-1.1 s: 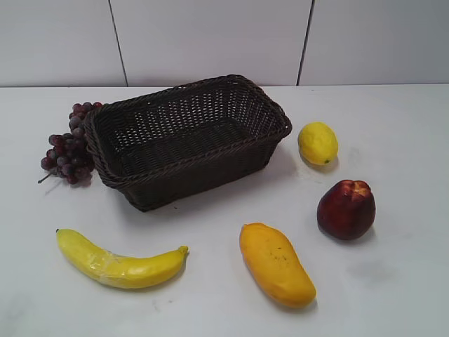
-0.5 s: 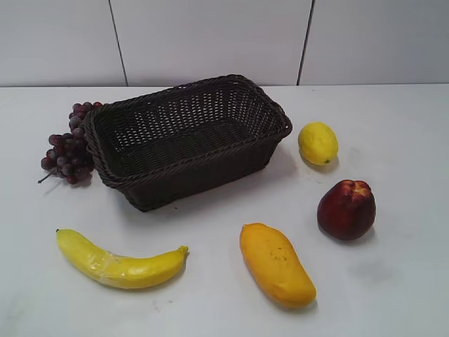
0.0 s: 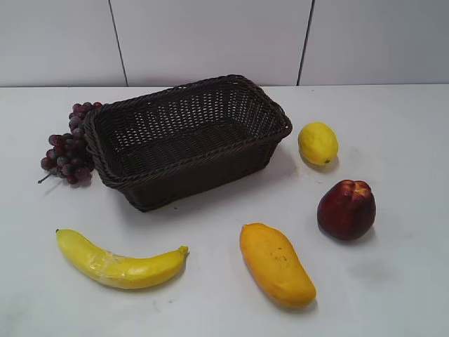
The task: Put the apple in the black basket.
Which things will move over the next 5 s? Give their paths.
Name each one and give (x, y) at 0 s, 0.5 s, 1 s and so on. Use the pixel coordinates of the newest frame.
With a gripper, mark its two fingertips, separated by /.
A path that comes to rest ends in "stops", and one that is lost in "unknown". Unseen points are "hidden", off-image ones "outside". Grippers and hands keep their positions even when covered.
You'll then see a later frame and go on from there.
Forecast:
dark red apple: (347, 210) (347, 210) (347, 210) (347, 210) (347, 210) (347, 210) (347, 210) (353, 214) (339, 171) (274, 70) (220, 95)
robot's right gripper: outside outside outside outside (414, 195)/outside (369, 174)/(417, 175) (345, 201)/(388, 203) (342, 208)/(382, 211) (353, 176)/(394, 171) (257, 55)/(295, 48) (208, 101)/(241, 92)

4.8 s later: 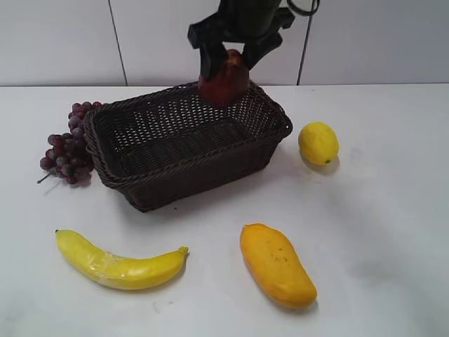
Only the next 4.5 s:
dark red apple: (224, 79) (211, 121) (203, 134) stops
robot's right gripper: (215, 81)/(249, 73) (202, 121)/(233, 112) (196, 136)/(225, 126) (196, 142)/(230, 131) (188, 99)/(225, 92) (257, 65)/(293, 61) (375, 89)/(415, 88) (442, 159)/outside outside outside

